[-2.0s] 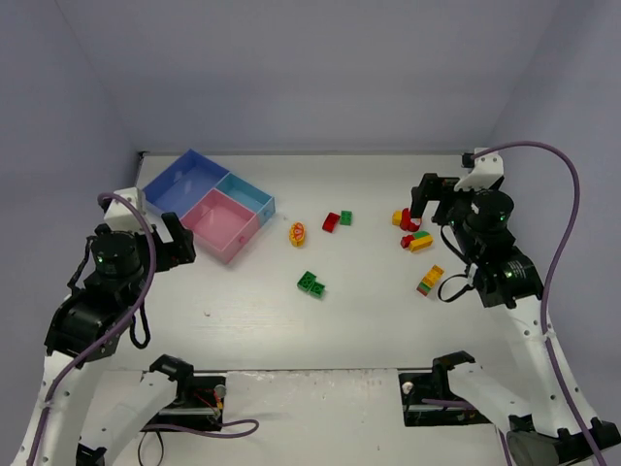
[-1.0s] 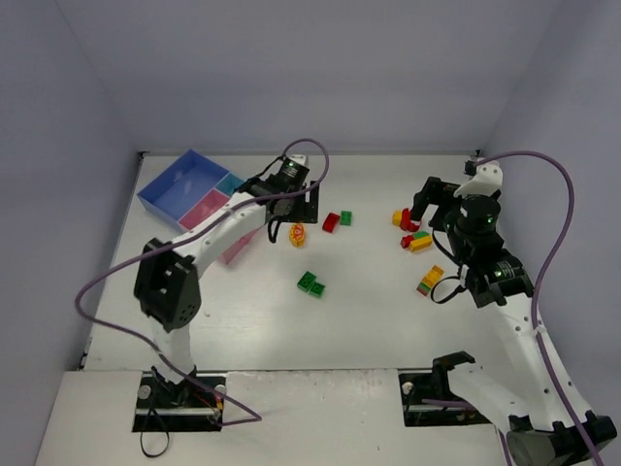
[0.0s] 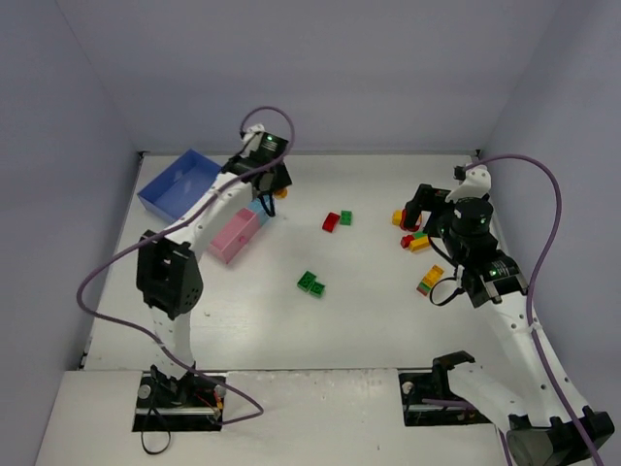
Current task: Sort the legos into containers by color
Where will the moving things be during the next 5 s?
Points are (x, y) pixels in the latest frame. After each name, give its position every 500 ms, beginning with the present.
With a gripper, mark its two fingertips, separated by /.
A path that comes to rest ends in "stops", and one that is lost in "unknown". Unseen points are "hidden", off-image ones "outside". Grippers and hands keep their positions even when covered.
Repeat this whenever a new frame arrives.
orange-yellow oval lego: (279, 188) (232, 201) (220, 235) (220, 235) (220, 235) (220, 235) (220, 235) (220, 235) hidden (220, 235) hidden
robot's left gripper: (273, 187)/(284, 183) (217, 206)/(226, 200) (208, 220)/(225, 210) (264, 225)/(285, 225) (302, 264)/(321, 271) (286, 281)/(303, 291) (295, 276)/(312, 286) (301, 273)/(311, 278) (287, 219)/(298, 223) (248, 181)/(259, 184) (242, 190)/(264, 197)
robot's right gripper: (408, 204)/(442, 209) (407, 205)/(442, 210) (405, 207)/(439, 211) (402, 209)/(436, 213) (399, 213)/(432, 217) (399, 216)/(432, 220) stops

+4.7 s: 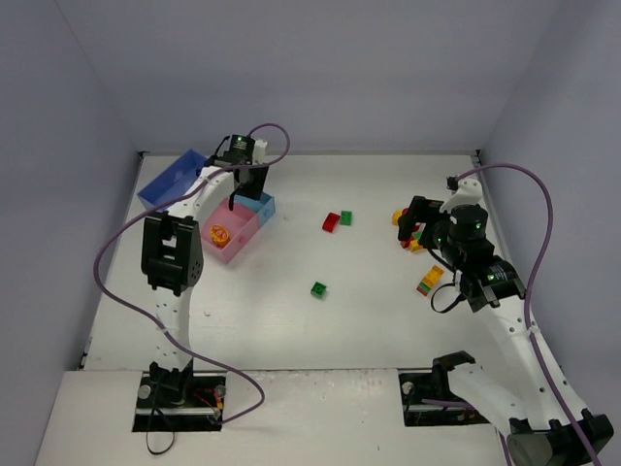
green square lego: (318, 289) (318, 289) (318, 289) (318, 290) (316, 290) hidden (248, 203) stops
red lego brick: (331, 222) (331, 222) (331, 222) (331, 222) (331, 222) (331, 222) (331, 222) hidden hidden (317, 223) (231, 190)
robot's left gripper: (249, 192)/(260, 196) (242, 191)/(266, 197) (313, 257)/(337, 271) (314, 284)/(333, 292) (306, 272)/(311, 274) (252, 189)/(258, 190) (247, 191)/(263, 197) (296, 200)/(318, 208) (321, 226)/(342, 233) (330, 221)/(336, 223) (221, 155)/(228, 154)

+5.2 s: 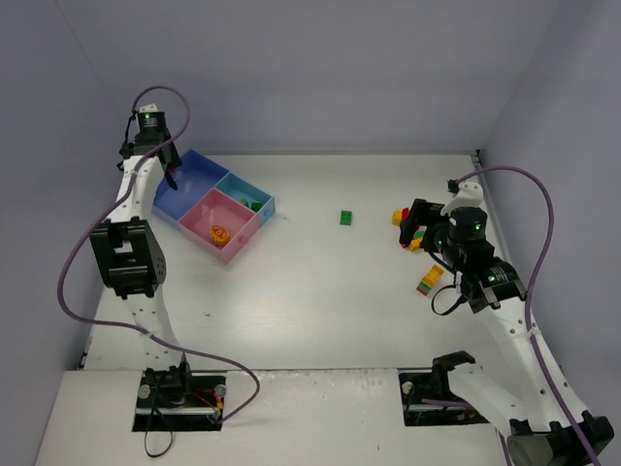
red lego brick: (172, 168) (182, 194) hidden (184, 202) (184, 202) (184, 202) (184, 202) (184, 202) hidden (184, 202) (184, 202)
green square lego: (345, 217) (345, 217) (345, 217) (345, 217) hidden hidden hidden (247, 198) (241, 196) hidden (240, 196)
robot's left gripper: (170, 165)/(177, 163) (169, 192)/(193, 185) (276, 188)/(303, 188) (320, 217)/(345, 220) (337, 217)/(360, 221) (328, 217)/(334, 217) (250, 171)/(255, 168) (247, 193)/(253, 189) (244, 191)/(259, 180) (275, 194)/(295, 192) (273, 228)/(292, 229)
robot's right gripper: (402, 223)/(435, 227) (401, 223)/(434, 227) (400, 223)/(433, 227) (400, 223)/(433, 227) (400, 223)/(433, 227) (401, 223)/(434, 227) (401, 223)/(434, 227) (400, 226)/(433, 231) (402, 227)/(434, 235) (428, 249)/(452, 265) (423, 265)/(441, 280)

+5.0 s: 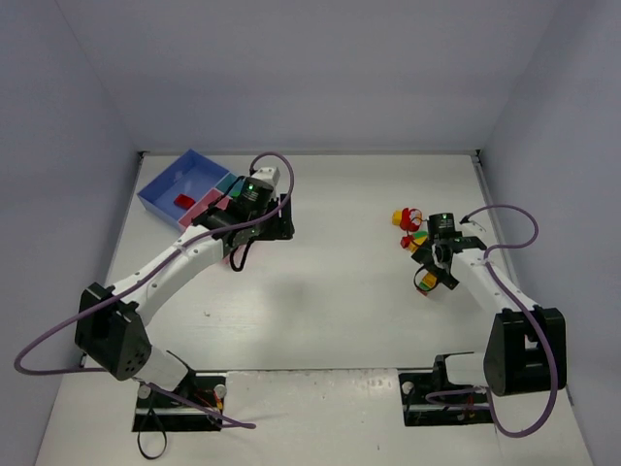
red lego brick: (422, 290) (421, 289) (383, 248) (356, 235) (347, 239) (346, 241) (346, 241) (340, 238) (317, 220) (309, 222) (300, 225)
green square lego: (424, 286) (423, 285) (388, 247) (363, 234) (354, 239) (352, 240) (353, 241) (347, 239) (328, 226) (320, 226) (311, 229)
yellow and green lego stack: (432, 277) (431, 277) (399, 244) (375, 233) (366, 236) (365, 238) (365, 239) (364, 240) (366, 238) (370, 236) (370, 253)
robot's left gripper: (273, 229)/(292, 229) (277, 229)/(296, 230) (297, 230)/(314, 233) (333, 226)/(342, 231) (350, 234)/(353, 240) (351, 241)/(352, 244) (351, 242)/(352, 244) (347, 242)/(348, 244) (322, 222)/(323, 224) (312, 222)/(314, 224) (304, 226)/(307, 228)
robot's right gripper: (423, 264)/(442, 280) (427, 274)/(432, 279) (399, 229)/(406, 232) (371, 231)/(374, 229) (363, 239)/(365, 235) (362, 238)/(364, 234) (352, 240)/(355, 234) (351, 241)/(354, 237) (353, 238)/(356, 235) (358, 233)/(362, 230) (360, 252)/(368, 253)

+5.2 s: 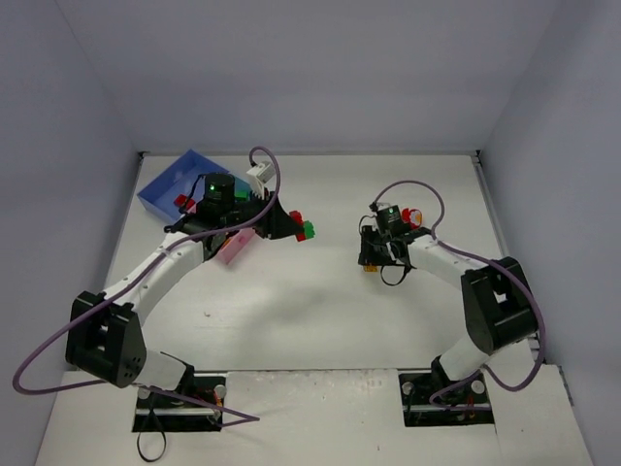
red lego brick: (297, 226) (294, 217) (291, 207) (289, 200) (290, 204) (289, 204) (265, 199) (209, 178) (189, 186) (196, 178) hidden
green square lego: (308, 230) (304, 222) (302, 212) (301, 206) (302, 210) (307, 210) (337, 212) (346, 221) (344, 224) (335, 222) (329, 216)
robot's left gripper: (299, 226)/(302, 228) (293, 210)/(296, 214) (291, 199)/(292, 204) (294, 199)/(295, 204) (295, 204)/(295, 209) (295, 204)/(296, 209) (279, 204)/(280, 209) (197, 174)/(203, 174) (175, 182)/(194, 178) (248, 163)/(266, 160) (311, 211)/(324, 211)
robot's right gripper: (360, 262)/(368, 262) (340, 239)/(353, 235) (320, 212)/(327, 200) (300, 219)/(305, 203) (297, 212)/(301, 201) (295, 215)/(298, 208) (336, 215)/(339, 209) (340, 225)/(345, 219) (340, 227)/(345, 222) (330, 229)/(333, 222) (320, 220)/(323, 212)

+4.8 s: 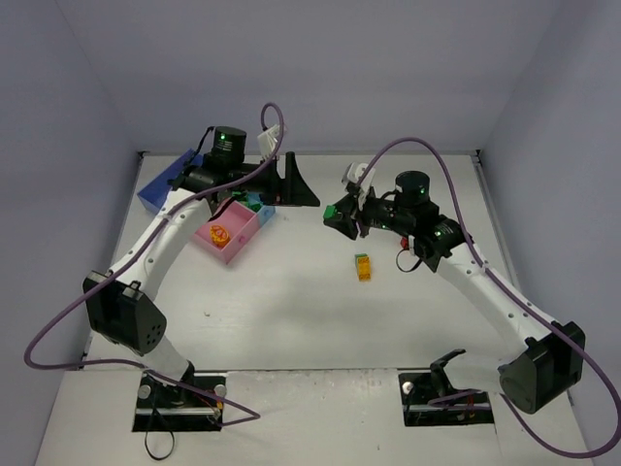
green square lego: (331, 215) (327, 217) (325, 220) (330, 225) (351, 239) (352, 233) (352, 230) (351, 229) hidden hidden (252, 201)
robot's left gripper: (305, 203)/(318, 202) (315, 216)/(328, 217) (324, 220)/(330, 220) (324, 219)/(327, 219) (298, 208)/(303, 208) (309, 224)/(329, 226) (342, 218)/(365, 220) (342, 226)/(365, 227) (346, 228)/(355, 229) (304, 210)/(312, 211) (252, 187)/(260, 188)
robot's right gripper: (324, 220)/(328, 211) (318, 223)/(321, 214) (317, 226)/(319, 217) (314, 227)/(322, 207) (329, 222)/(345, 206) (368, 219)/(391, 218) (380, 231)/(403, 237) (382, 237)/(405, 244) (381, 241)/(404, 248) (377, 244)/(400, 249) (372, 244)/(395, 249)

